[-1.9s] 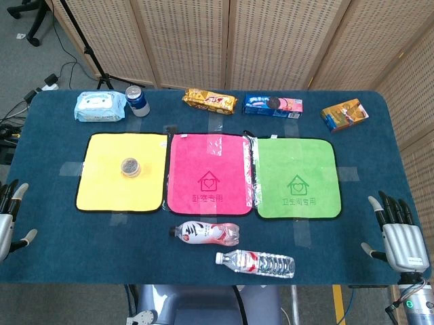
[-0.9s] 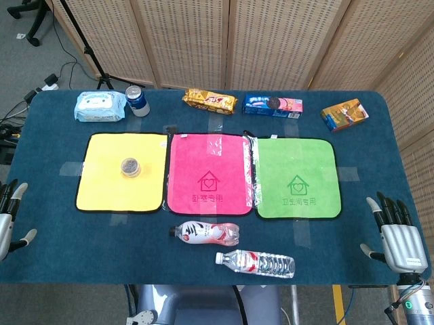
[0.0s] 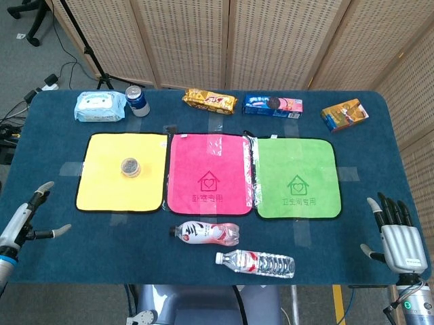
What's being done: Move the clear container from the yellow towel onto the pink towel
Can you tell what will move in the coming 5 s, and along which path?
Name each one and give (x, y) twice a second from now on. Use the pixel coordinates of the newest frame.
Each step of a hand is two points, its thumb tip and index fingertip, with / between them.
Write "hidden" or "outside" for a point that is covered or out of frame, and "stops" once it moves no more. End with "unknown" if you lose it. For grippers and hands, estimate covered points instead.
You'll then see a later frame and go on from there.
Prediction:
small clear round container: (130, 167) (130, 167) (130, 167) (130, 167) (130, 167) (130, 167) (130, 167) (136, 168) (145, 169) (154, 169) (159, 171)
left robot hand: (70, 225)/(53, 183) (73, 196)/(58, 166) (84, 176)/(70, 155) (102, 171)/(90, 152) (112, 172)/(101, 153) (119, 172)/(108, 152) (126, 172)/(115, 152) (136, 173)/(126, 152) (144, 174)/(136, 152) (153, 176)/(145, 152) (159, 178)/(151, 154)
right robot hand: (361, 245)/(368, 198) (358, 247)/(364, 200) (355, 248)/(359, 202) (352, 249)/(355, 203) (351, 250)/(354, 204) (350, 251)/(352, 205) (347, 253)/(348, 207) (346, 253)/(347, 207) (345, 254)/(344, 209) stops

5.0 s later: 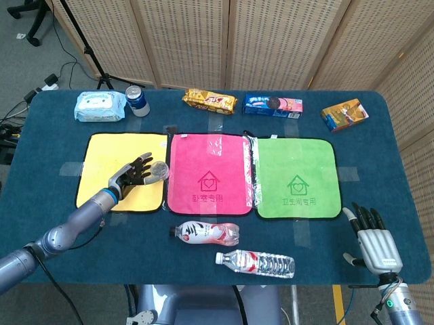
small clear round container: (159, 171) (165, 172) (172, 173) (179, 175) (189, 178) (198, 180) (207, 182) stops
left robot hand: (159, 178)/(151, 154) (166, 179)/(157, 154) (173, 181)/(166, 155) (181, 183)/(173, 158) (191, 187)/(183, 160) (200, 191)/(193, 163) (208, 194)/(202, 165) (196, 192)/(192, 159) (141, 185)/(139, 143) (96, 212)/(97, 169) (83, 233)/(87, 190)
right robot hand: (344, 254)/(343, 209) (344, 254)/(343, 209) (343, 255)/(342, 209) (344, 254)/(343, 209) (347, 256)/(347, 210) (351, 258)/(351, 212) (351, 258)/(351, 212) (351, 259)/(352, 213) (349, 259)/(349, 213) (347, 260)/(347, 214) (343, 259)/(341, 213)

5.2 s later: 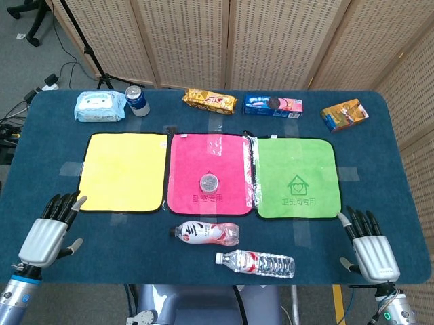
left robot hand: (81, 240)/(86, 197) (83, 240)/(87, 197) (82, 238)/(84, 195) (81, 238)/(83, 194) (81, 237)/(83, 194) (81, 237)/(82, 194) (81, 237)/(82, 194) (84, 239)/(86, 196) (88, 242)/(93, 200) (92, 245)/(97, 203) (94, 247)/(100, 204)
right robot hand: (341, 258)/(338, 213) (311, 238)/(294, 198) (264, 226)/(248, 201) (243, 218)/(227, 200) (229, 216)/(215, 199) (214, 214)/(199, 198) (204, 213)/(190, 198) (203, 209)/(189, 193) (209, 202)/(196, 186) (219, 196)/(207, 179) (232, 190)/(221, 173)

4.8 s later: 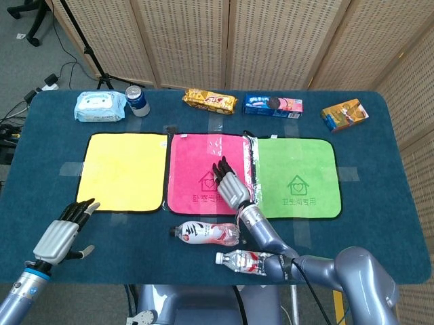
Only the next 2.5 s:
left robot hand: (94, 246)/(99, 204) (94, 248)/(101, 205) (94, 248)/(101, 205) (94, 247)/(100, 205) (92, 245)/(97, 203) (82, 236)/(81, 193)
right robot hand: (226, 192)/(214, 175) (241, 186)/(231, 169) (253, 182)/(246, 167) (267, 179)/(261, 164) (276, 178)/(271, 163) (268, 187)/(261, 166)

